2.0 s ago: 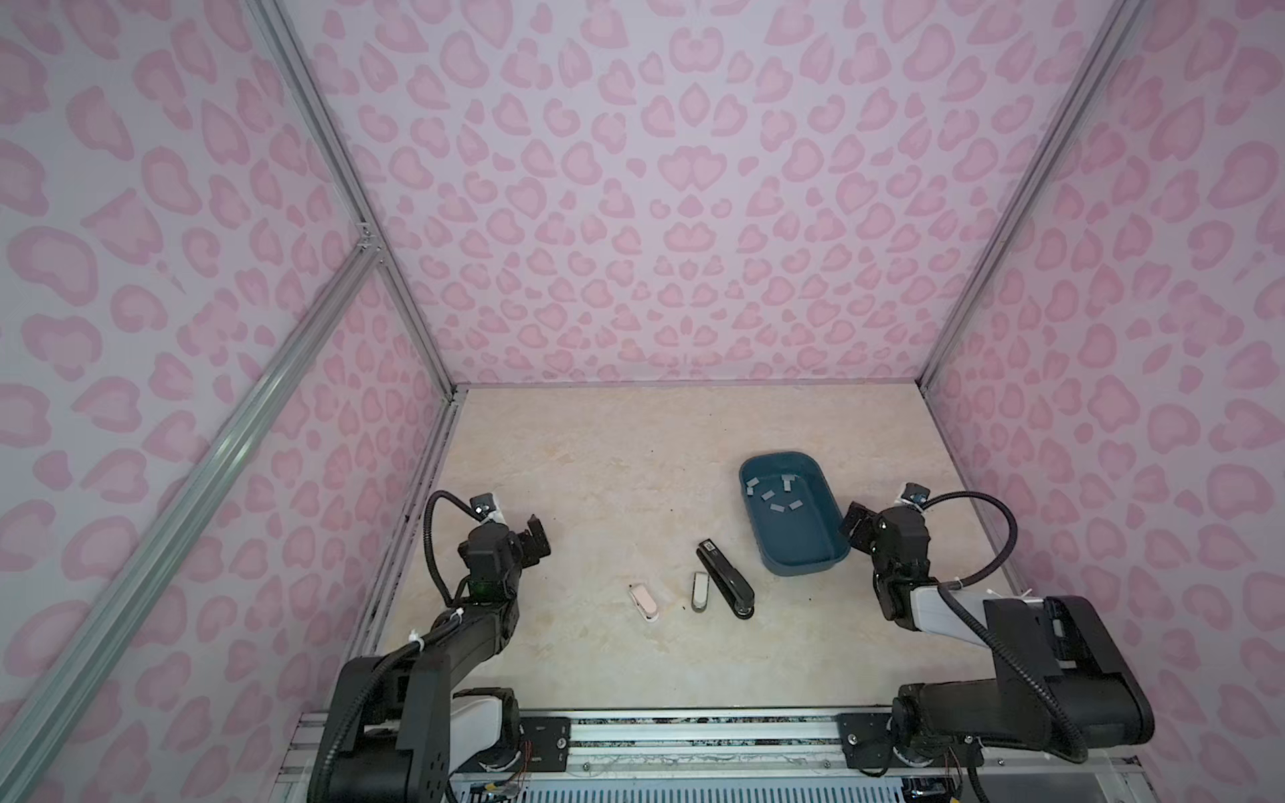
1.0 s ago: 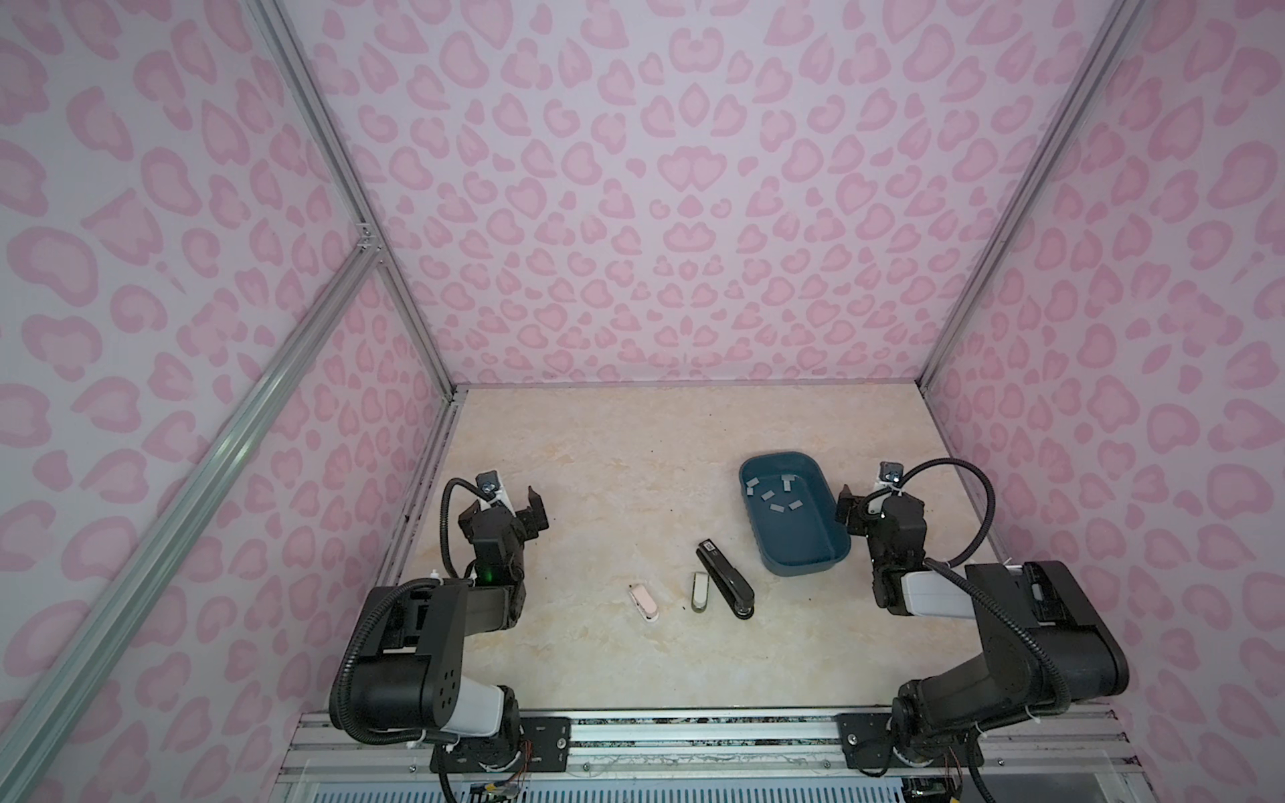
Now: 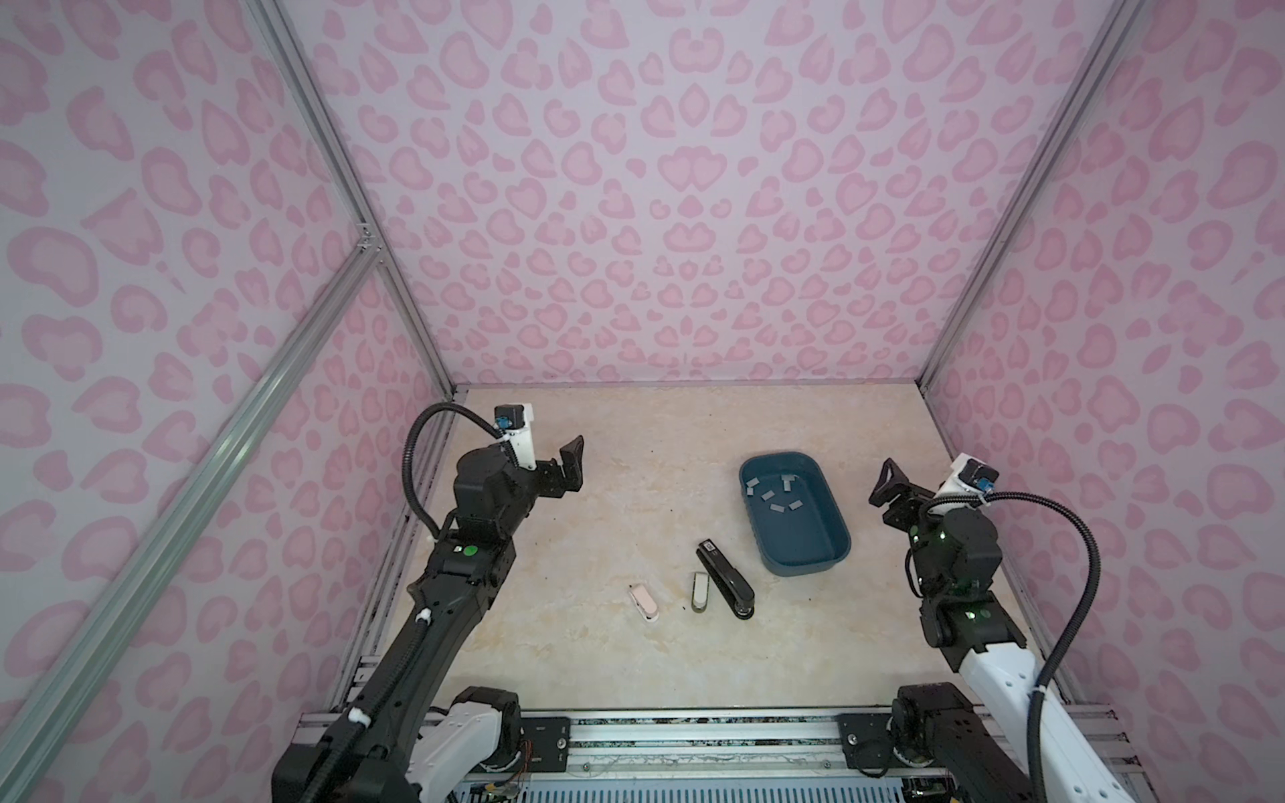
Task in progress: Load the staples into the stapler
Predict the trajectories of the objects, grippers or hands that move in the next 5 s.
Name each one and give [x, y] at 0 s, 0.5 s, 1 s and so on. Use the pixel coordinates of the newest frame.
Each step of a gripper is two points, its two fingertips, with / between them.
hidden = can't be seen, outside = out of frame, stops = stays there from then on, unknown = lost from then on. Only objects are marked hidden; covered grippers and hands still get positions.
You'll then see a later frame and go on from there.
large black stapler: [725, 578] [725, 578] [725, 578] [725, 578] [725, 578] [725, 578] [722, 577] [703, 530] [679, 526] [678, 551] [681, 562]
robot's left gripper: [531, 437]/[583, 441] [519, 401]/[571, 404] [684, 479]/[694, 532] [748, 558]/[734, 595] [755, 575]/[739, 605] [754, 586]/[740, 608] [752, 594]/[744, 605] [730, 523]/[725, 540] [682, 505]/[689, 521] [693, 525]/[701, 540] [698, 532]/[705, 549]
robot's right gripper: [887, 461]/[938, 482] [809, 526]/[859, 522] [887, 515]/[929, 541] [904, 532]/[937, 562] [898, 537]/[932, 567] [877, 529]/[915, 554] [878, 526]/[917, 552] [846, 499]/[880, 506] [740, 512]/[767, 505] [712, 528]/[732, 524] [718, 537]/[726, 536]

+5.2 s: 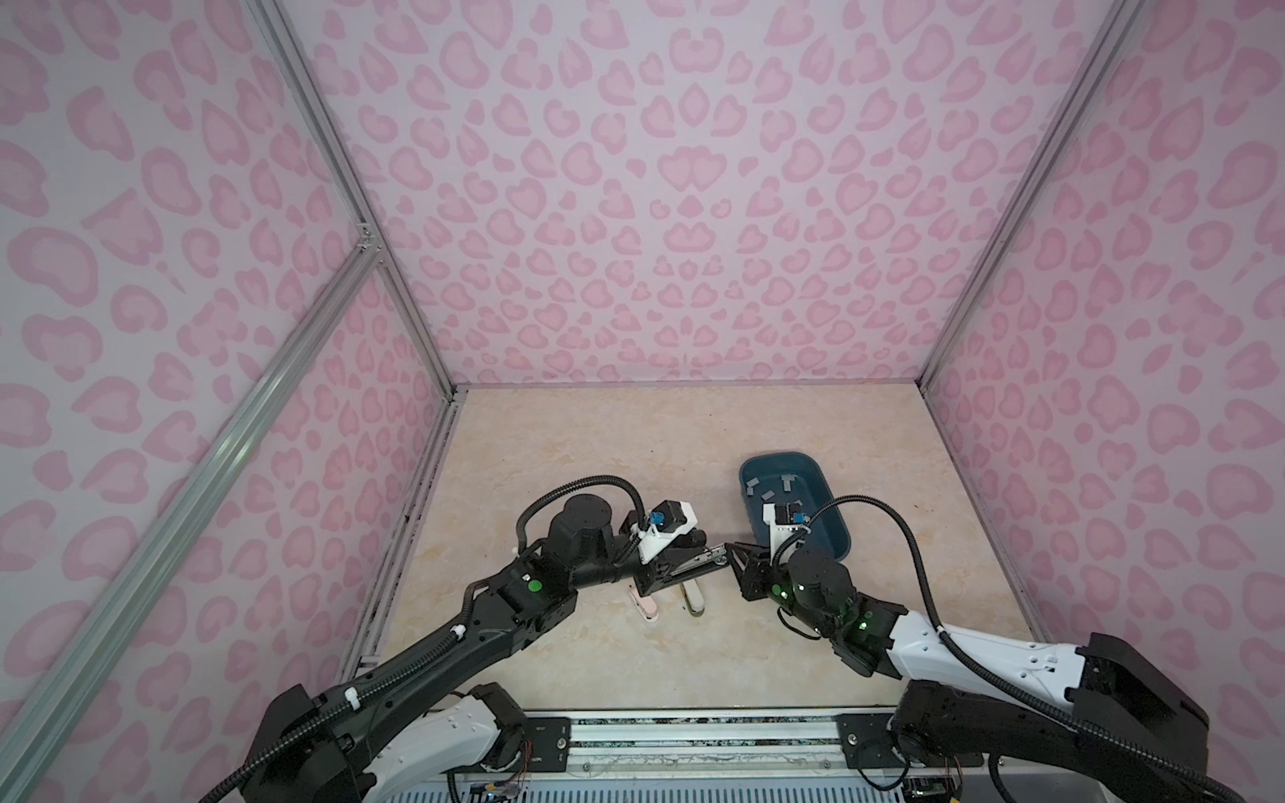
large black stapler: [681, 566] [679, 556] [677, 517] [673, 526] [674, 555] [679, 564] [679, 564] [677, 562] [675, 558] [678, 541] [669, 529]
robot's left gripper: [696, 533]/[703, 550] [689, 528]/[696, 545] [699, 469]/[708, 486] [684, 522]/[685, 542] [696, 550]/[694, 570] [698, 551]/[696, 571] [699, 552]/[696, 573] [699, 552]/[697, 573] [671, 531]/[670, 553] [631, 503]/[631, 525] [599, 477]/[600, 498]
robot's right gripper: [726, 546]/[734, 545] [762, 531]/[790, 525] [770, 497]/[810, 471] [720, 553]/[745, 506] [704, 566]/[723, 519] [698, 567]/[709, 535] [688, 568]/[695, 545] [683, 567]/[689, 547] [684, 555]/[685, 554] [700, 545]/[702, 539] [712, 542]/[714, 536]

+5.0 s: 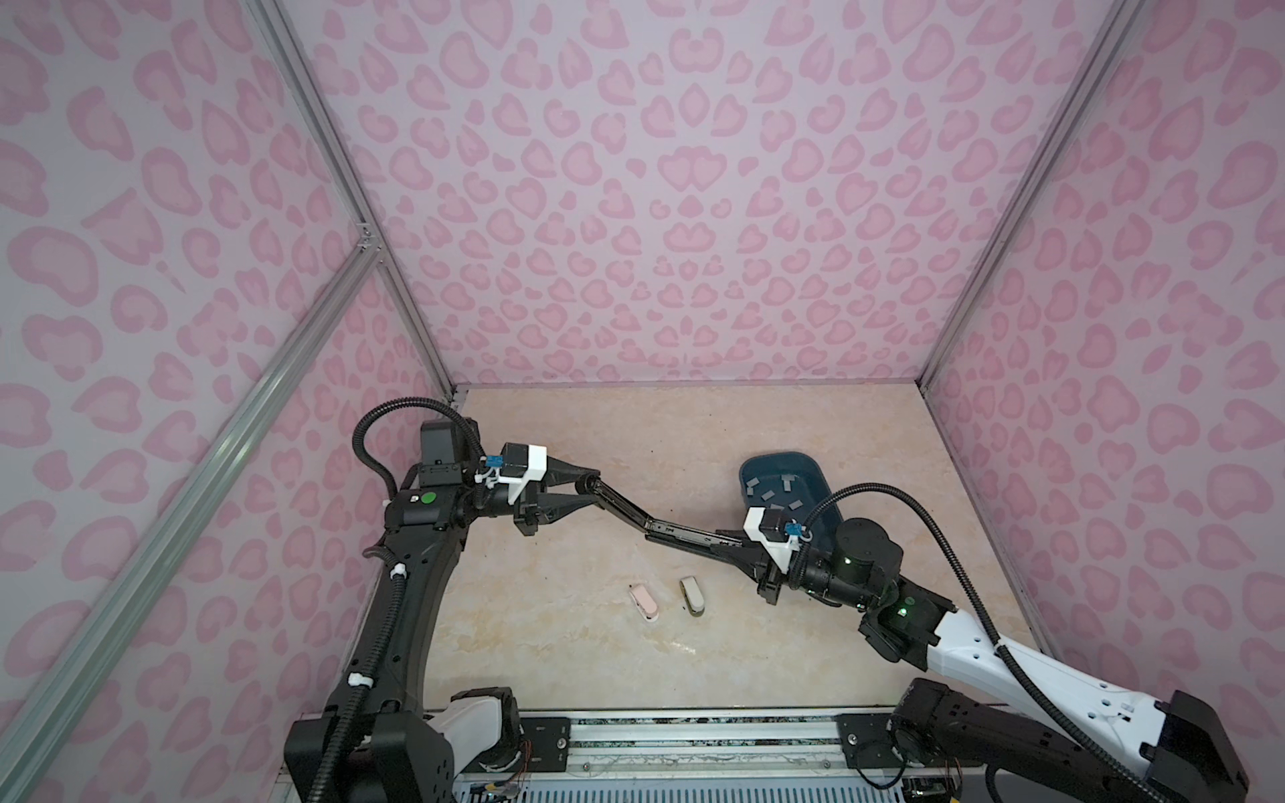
large black stapler: [669, 528] [679, 522] [701, 509] [724, 505] [721, 515] [722, 518] stops
robot's left gripper: [597, 475]/[598, 496] [589, 466]/[590, 486] [581, 450]/[588, 481] [600, 453]/[610, 491] [658, 502]/[652, 540] [681, 498]/[671, 536] [689, 515]/[676, 552] [704, 538]/[687, 569] [713, 565]/[691, 592] [711, 588]/[689, 606] [706, 592]/[686, 608]
robot's right gripper: [714, 541]/[716, 535] [738, 540]/[741, 533] [756, 518]/[760, 514] [758, 522]/[763, 520] [729, 531]/[734, 529] [742, 544]/[747, 542] [737, 543]/[743, 542] [732, 535]/[748, 532] [769, 495]/[800, 493] [818, 489]/[857, 495] [811, 490]/[850, 495]

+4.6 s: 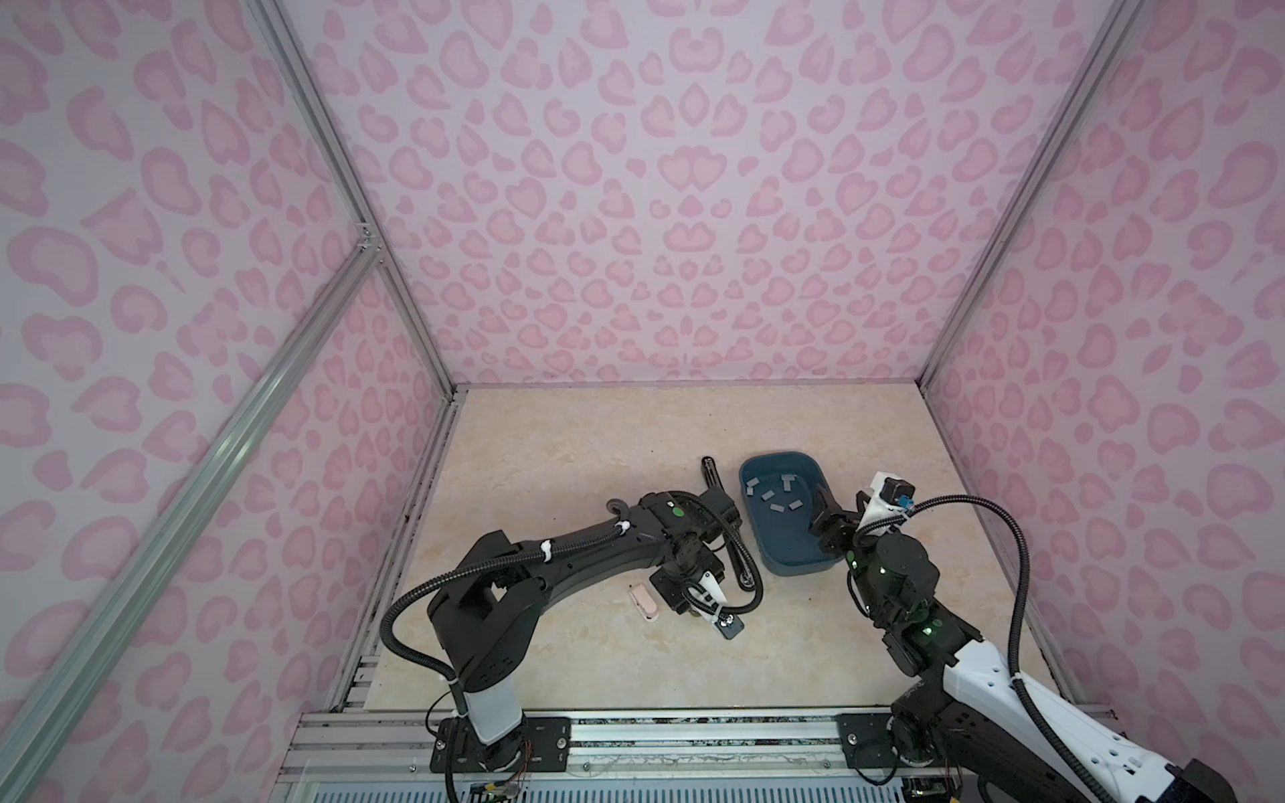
small white stapler: [693, 594] [693, 594] [693, 594] hidden hidden hidden hidden hidden hidden [697, 504] [690, 530]
robot's left gripper: [709, 589]/[688, 607] [708, 592]/[688, 607] [709, 592]/[693, 604] [707, 592]/[698, 598] [714, 537]/[708, 549] [710, 494]/[709, 509] [718, 503]/[716, 517] [721, 497]/[720, 511] [740, 491]/[740, 507] [706, 494]/[712, 507] [690, 524]/[697, 535]
robot's right gripper: [817, 487]/[856, 493] [810, 490]/[849, 495] [807, 491]/[847, 495] [811, 490]/[849, 496] [789, 485]/[818, 485] [732, 511]/[748, 501] [729, 511]/[740, 503] [734, 505]/[738, 503] [740, 502]/[746, 499] [775, 505]/[804, 492] [717, 540]/[743, 504]

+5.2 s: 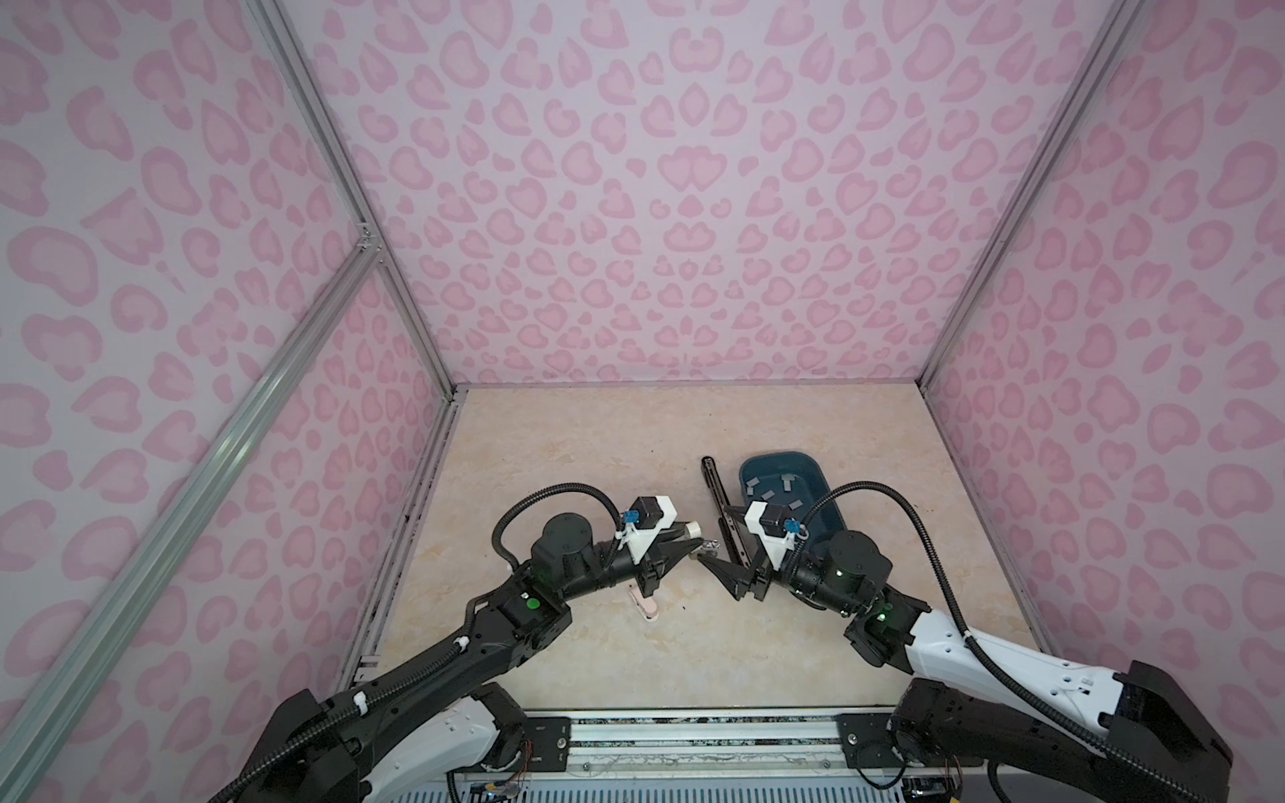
small white stapler: [687, 540] [687, 562] [685, 578] [689, 583] [692, 592] [697, 590] [696, 581] [695, 546] hidden hidden hidden
robot's left gripper: [696, 529]/[702, 541] [693, 550]/[698, 564] [691, 570]/[693, 585] [694, 576]/[695, 592] [700, 588]/[700, 604] [701, 587]/[701, 604] [699, 584]/[700, 600] [634, 496]/[671, 541] [558, 489]/[614, 506] [558, 482]/[615, 498] [551, 477]/[608, 482]
robot's right gripper: [699, 555]/[722, 511] [718, 584]/[735, 528] [723, 579]/[737, 526] [699, 610]/[706, 552] [693, 617]/[697, 570] [686, 602]/[686, 588] [686, 598]/[686, 589] [677, 549]/[683, 539] [687, 554]/[696, 548] [704, 553]/[713, 549] [692, 556]/[712, 548]

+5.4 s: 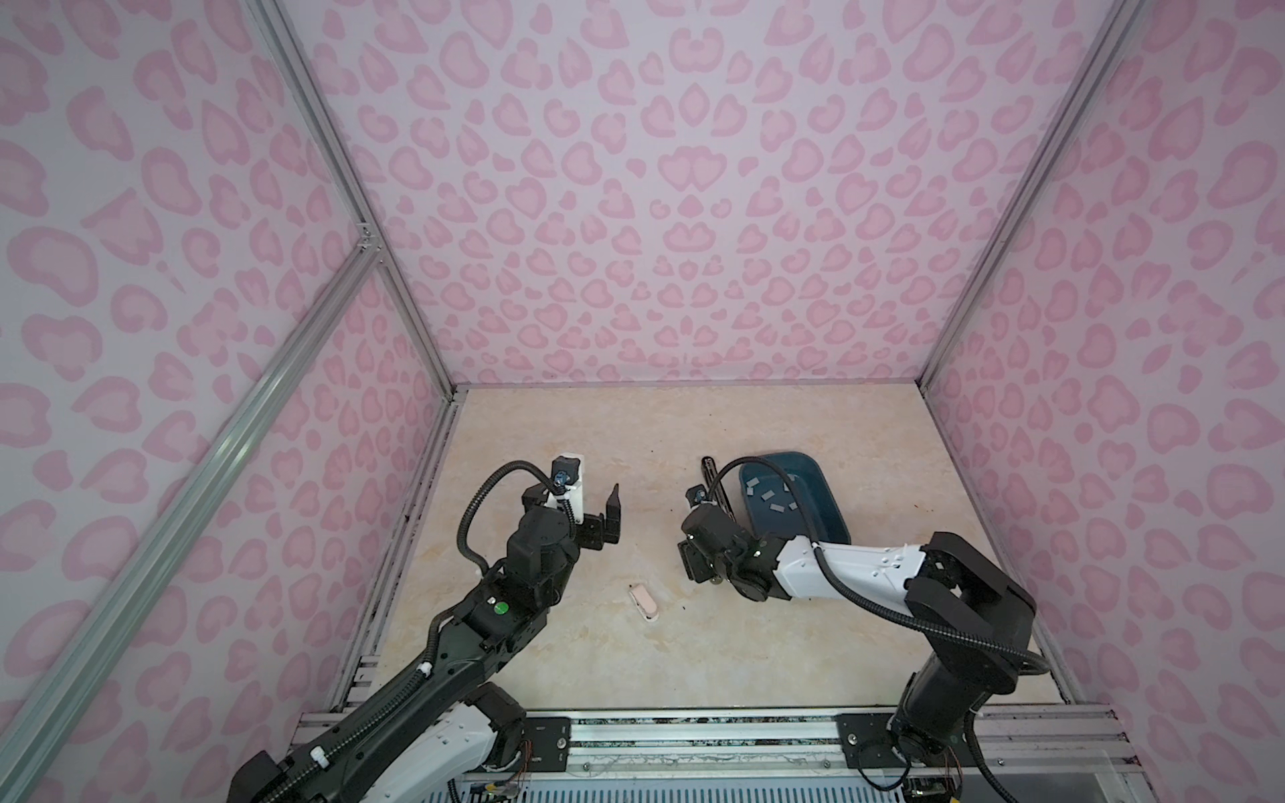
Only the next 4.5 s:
robot's left gripper: [559, 476]/[616, 486] [606, 428]/[655, 472] [661, 565]/[642, 616] [663, 600]/[635, 638] [660, 595]/[637, 623] [659, 594]/[645, 611] [669, 587]/[662, 597] [697, 518]/[695, 532] [696, 507]/[698, 521] [707, 515]/[708, 530]
robot's right gripper: [684, 549]/[714, 537] [723, 524]/[758, 512] [780, 502]/[816, 498] [785, 498]/[821, 494] [787, 496]/[824, 493] [788, 495]/[824, 492] [789, 495]/[826, 493] [807, 497]/[835, 497] [731, 523]/[745, 508] [717, 524]/[728, 512]

